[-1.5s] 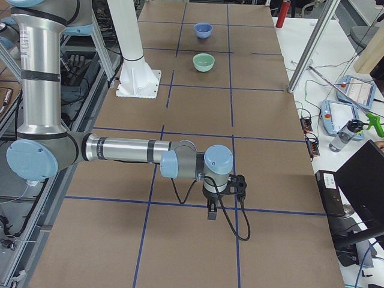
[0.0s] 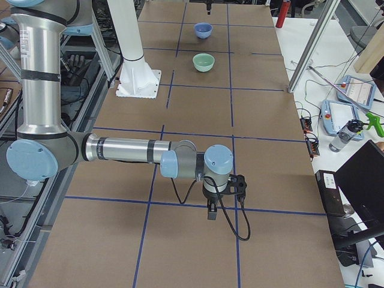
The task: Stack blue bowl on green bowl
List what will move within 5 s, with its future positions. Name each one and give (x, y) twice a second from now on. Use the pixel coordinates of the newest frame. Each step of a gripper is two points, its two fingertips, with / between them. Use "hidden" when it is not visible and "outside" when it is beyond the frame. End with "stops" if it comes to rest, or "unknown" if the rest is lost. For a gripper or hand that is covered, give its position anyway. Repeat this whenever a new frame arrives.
blue bowl: (203, 30) (203, 30) (203, 30) (205, 30) (205, 25) (207, 36) (206, 46) (205, 54) (205, 60) stops
left gripper: (209, 14)/(209, 13) (206, 24)/(206, 22) (204, 25)/(204, 24) (205, 23)/(205, 22) (205, 18)/(205, 17) (204, 30)/(204, 29) (203, 39)/(203, 38) (202, 48)/(202, 47) (203, 50)/(203, 48) (206, 42)/(206, 40) (209, 35)/(209, 32)

